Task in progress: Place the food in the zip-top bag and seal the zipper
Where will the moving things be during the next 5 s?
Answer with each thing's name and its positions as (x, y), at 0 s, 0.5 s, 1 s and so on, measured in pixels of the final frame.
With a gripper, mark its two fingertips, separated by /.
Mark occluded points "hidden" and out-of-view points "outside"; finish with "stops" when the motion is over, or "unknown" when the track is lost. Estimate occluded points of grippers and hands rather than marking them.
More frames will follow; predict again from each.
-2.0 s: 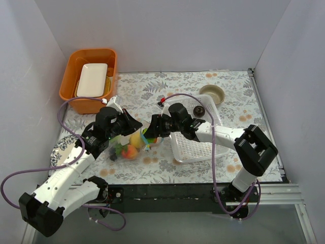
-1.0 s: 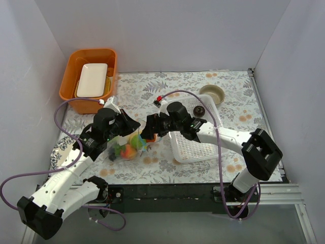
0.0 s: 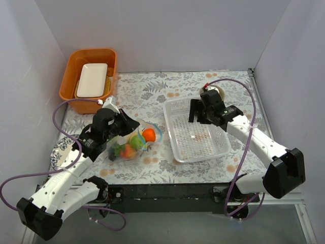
dark purple fruit: hidden hidden (199, 112) (199, 112) (198, 113) (194, 117) (191, 120) (190, 122) (191, 123) (189, 123) (179, 123)
robot's right gripper: (190, 118)/(207, 119) (189, 111)/(206, 111) (193, 113)/(209, 113) (191, 110)/(206, 109) (193, 110)/(204, 109) (190, 116)/(202, 115) (184, 131)/(197, 127) (184, 119)/(198, 115) (184, 122)/(196, 118) (185, 123)/(196, 121) (175, 119)/(184, 118)

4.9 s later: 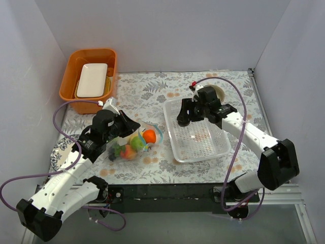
clear zip-top bag with blue zipper: (134, 141) (134, 141) (133, 141) (131, 142) (129, 141) (129, 139) (129, 139) (128, 139) (131, 137) (136, 134) (146, 123)
green fruit: (138, 143) (138, 143) (137, 144) (134, 145) (133, 144) (131, 143) (131, 143) (130, 143) (131, 143) (133, 143) (146, 137)
dark purple fruit: (183, 121) (161, 130) (145, 135) (136, 135) (131, 129) (128, 126) (128, 126) (127, 126) (130, 125) (134, 122) hidden
orange fruit: (149, 136) (149, 137) (149, 138) (147, 138) (146, 135) (144, 133) (144, 135) (143, 134) (144, 134) (144, 133) (143, 122)
red-yellow peach: (128, 152) (128, 152) (127, 152) (125, 152) (125, 151) (123, 150) (123, 150) (123, 150) (124, 150) (127, 150) (145, 144)
yellow fruit: (135, 139) (135, 139) (134, 139) (131, 140) (132, 138) (135, 136) (135, 136) (135, 136) (136, 135) (137, 133) (152, 125)
robot's left gripper: (139, 124)/(139, 124) (139, 124)/(140, 124) (139, 125)/(140, 124) (136, 124)/(137, 123) (133, 122)/(133, 122) (125, 120)/(126, 119) (124, 121)/(124, 120) (123, 120)/(124, 120) (122, 120)/(123, 119) (129, 120)/(130, 120) (138, 115)/(139, 115)
robot's right gripper: (177, 118)/(187, 117) (152, 130)/(159, 129) (139, 132)/(146, 131) (131, 136)/(139, 135) (135, 133)/(145, 129) (147, 132)/(157, 130) (149, 136)/(158, 134) (153, 133)/(162, 130) (152, 139)/(158, 138) (154, 132)/(154, 132) (146, 113)/(146, 113)

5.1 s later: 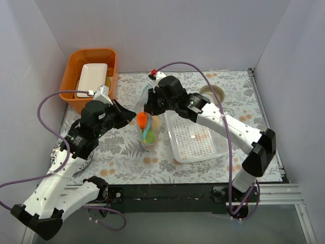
clear zip-top bag with blue zipper: (147, 121) (132, 126) (140, 129) (145, 133) (150, 137) stops
green fruit: (149, 136) (135, 137) (145, 138) (152, 140) (158, 143) (159, 144) (159, 145) stops
dark purple fruit: hidden (131, 114) (143, 115) (151, 118) (158, 120) (159, 121) stops
orange fruit: (143, 120) (125, 127) (137, 128) (145, 131) (153, 133) (153, 134) (153, 135) (153, 135) (153, 135) hidden hidden
red-yellow peach: (148, 143) (129, 145) (138, 144) (142, 145) (145, 146) stops
yellow fruit: (154, 124) (134, 125) (146, 128) (151, 131) (157, 135) (158, 136) stops
robot's left gripper: (135, 113)/(136, 113) (125, 113)/(126, 113) (142, 119)/(143, 118) (156, 119)/(157, 119) (163, 128)/(164, 128) (163, 132)/(164, 132) (164, 134)/(164, 134) (166, 135)/(166, 135) (165, 136)/(167, 136) (160, 131)/(165, 131) (161, 143)/(167, 143)
robot's right gripper: (145, 110)/(145, 110) (142, 115)/(142, 115) (148, 121)/(148, 121) (165, 124)/(165, 124) (168, 127)/(171, 127) (167, 130)/(177, 132) (169, 124)/(179, 127) (171, 122)/(181, 127) (173, 126)/(175, 127) (176, 127)/(177, 127) (174, 126)/(178, 128)

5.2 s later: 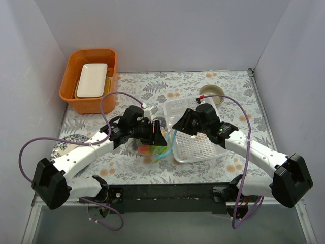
robot's left gripper: (162, 144)/(167, 144) (164, 145)/(166, 145) (162, 143)/(163, 143) (165, 143)/(165, 143) (160, 145)/(161, 146) (161, 145)/(162, 145) (158, 147)/(161, 149) (146, 143)/(158, 145) (146, 145)/(158, 146) (143, 142)/(155, 140) (146, 153)/(155, 150)
robot's right gripper: (173, 126)/(177, 128) (171, 128)/(175, 130) (170, 129)/(175, 131) (168, 128)/(175, 132) (170, 129)/(173, 131) (173, 129)/(173, 129) (175, 127)/(175, 127) (177, 121)/(183, 124) (167, 126)/(178, 130) (165, 135)/(173, 137) (170, 135)/(170, 135)

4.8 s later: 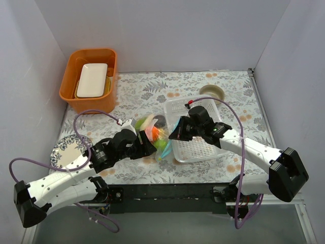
robot's left gripper: (146, 151)/(156, 148) (150, 156)/(157, 153) (153, 158)/(158, 153) (158, 154)/(160, 151) (159, 150)/(159, 149) (159, 147)/(159, 147) (160, 146)/(161, 145) (160, 146)/(161, 146) (160, 147)/(161, 147) stops
robot's right gripper: (170, 137)/(170, 137) (169, 132)/(169, 132) (170, 132)/(170, 132) (169, 132)/(169, 132) (170, 132)/(170, 132) (173, 138)/(181, 141) (161, 152)/(167, 155) (160, 148)/(165, 151) (161, 148)/(162, 149) stops

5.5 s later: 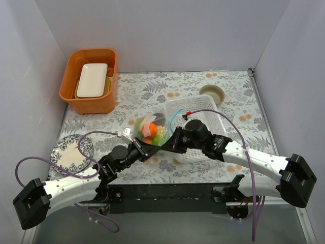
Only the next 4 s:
clear zip-top bag with blue zipper: (154, 130) (153, 129) (153, 130) (154, 130) (155, 132) (156, 134) (158, 137) stops
green fruit: (158, 140) (157, 140) (157, 140) (157, 141) (158, 143) (159, 145) (160, 148) (159, 150) (158, 149)
dark purple fruit: (159, 119) (158, 119) (158, 119) (159, 120) (159, 122) (158, 123) (160, 126) stops
orange fruit: (149, 130) (148, 130) (149, 131) (149, 131) (149, 132) (149, 134) (150, 137) stops
red-yellow peach: (147, 141) (146, 141) (146, 141) (146, 141) (147, 143) (147, 144) (148, 147) stops
yellow fruit: (159, 132) (158, 132) (157, 132) (157, 132) (158, 134) (158, 136) (160, 138) stops
robot's left gripper: (160, 147)/(160, 147) (159, 147)/(159, 147) (160, 148)/(160, 148) (161, 149)/(161, 148) (161, 150)/(162, 150) (163, 153)/(163, 153) (163, 156)/(163, 156) (161, 158)/(161, 158) (158, 159)/(158, 159)
robot's right gripper: (161, 148)/(162, 148) (162, 145)/(163, 146) (163, 145)/(163, 146) (164, 144)/(164, 144) (166, 144)/(166, 144) (167, 143)/(168, 143) (172, 141)/(173, 141) (173, 141)/(173, 141) (171, 138)/(172, 139)

